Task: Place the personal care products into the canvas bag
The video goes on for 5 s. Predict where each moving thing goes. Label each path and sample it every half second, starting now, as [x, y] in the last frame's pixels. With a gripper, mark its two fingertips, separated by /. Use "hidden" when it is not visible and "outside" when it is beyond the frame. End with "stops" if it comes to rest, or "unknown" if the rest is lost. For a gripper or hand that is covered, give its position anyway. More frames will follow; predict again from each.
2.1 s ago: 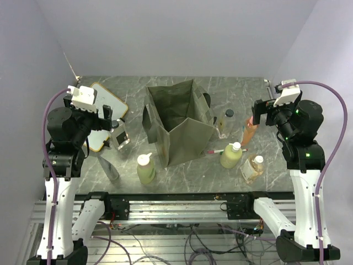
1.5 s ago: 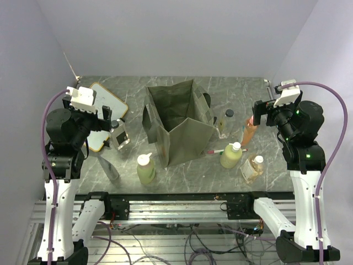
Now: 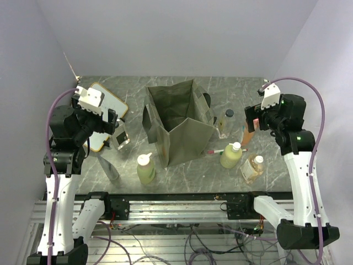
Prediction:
right gripper: [250, 132]/[263, 130] [248, 131]/[260, 130] [248, 129]/[258, 128] [250, 129]/[259, 128] [249, 129]/[258, 128] [247, 131]/[258, 130] [244, 133]/[255, 132] [244, 132]/[253, 132] [246, 132]/[252, 132] [246, 132]/[252, 131] [248, 128]/[254, 128]

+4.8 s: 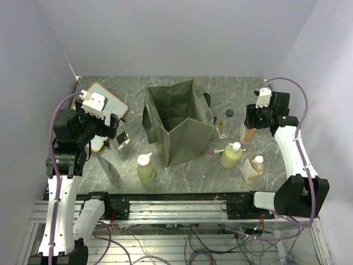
orange bottle with pink cap: [249, 129] [249, 128] [251, 117] [243, 89] [222, 81] [194, 95] [179, 108] [179, 111] [179, 114] [181, 114] [184, 115]
left gripper: [117, 115]/[104, 114] [117, 115]/[104, 114] [118, 115]/[105, 114] [120, 112]/[108, 111] [122, 109]/[110, 107] [125, 103]/[113, 102] [139, 96]/[128, 95] [142, 85]/[133, 86] [143, 79]/[136, 80] [142, 83]/[137, 83] [140, 84]/[138, 84]
right gripper: [248, 129]/[254, 129] [248, 128]/[254, 128] [251, 117]/[257, 117] [245, 90]/[252, 92] [223, 81]/[231, 84] [192, 93]/[199, 95] [177, 104]/[184, 106] [176, 108]/[183, 110] [176, 112]/[183, 113] [178, 113]/[185, 114] [181, 115]/[188, 116]

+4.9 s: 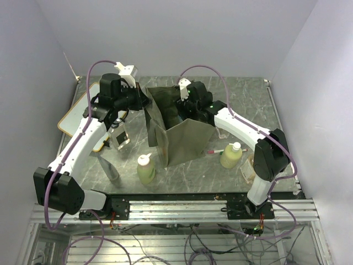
left gripper: [140, 84]/[138, 84] [140, 84]/[138, 84] [140, 84]/[138, 84] [141, 85]/[138, 84] [141, 85]/[138, 84] [141, 85]/[138, 84] [142, 86]/[137, 86] [144, 88]/[135, 88] [140, 94]/[129, 94] [139, 116]/[129, 112] [144, 147]/[136, 136]
right gripper: [181, 115]/[188, 116] [181, 116]/[188, 116] [181, 116]/[188, 116] [179, 114]/[189, 116] [177, 111]/[190, 115] [176, 104]/[190, 110] [184, 103]/[197, 107] [194, 103]/[207, 105] [204, 107]/[217, 105] [214, 114]/[227, 109] [223, 121]/[236, 115]

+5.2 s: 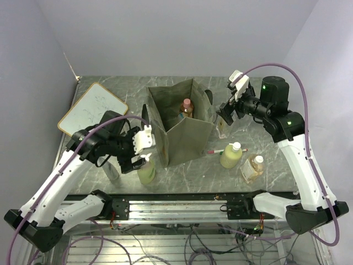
left gripper: [147, 162]/[140, 148] [152, 166]/[148, 153] [155, 160]/[151, 152] [154, 161]/[151, 153] [154, 161]/[151, 155] [153, 162]/[151, 156] [153, 162]/[151, 156] [153, 162]/[151, 156] [153, 163]/[151, 157] [154, 162]/[151, 156] [155, 161]/[152, 155]

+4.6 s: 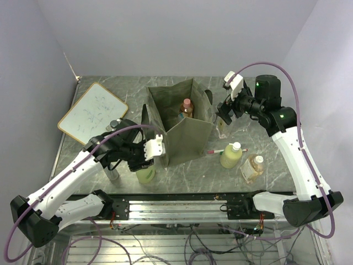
left gripper: [154, 162]/[151, 156] [155, 160]/[152, 154] [157, 158]/[154, 153] [158, 157]/[155, 151] [159, 155]/[157, 150] [161, 154]/[158, 149] [162, 152]/[159, 147] [164, 150]/[161, 146] [165, 149]/[162, 144] [166, 147]/[163, 143] [168, 145]/[165, 141]

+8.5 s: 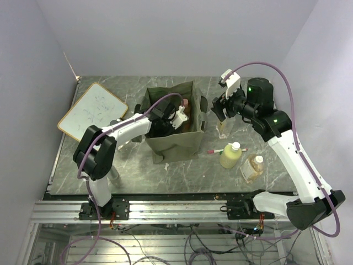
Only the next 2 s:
left gripper: [178, 134]/[174, 131] [177, 136]/[174, 132] [177, 136]/[173, 131] [177, 135]/[172, 127] [174, 131]/[169, 121]

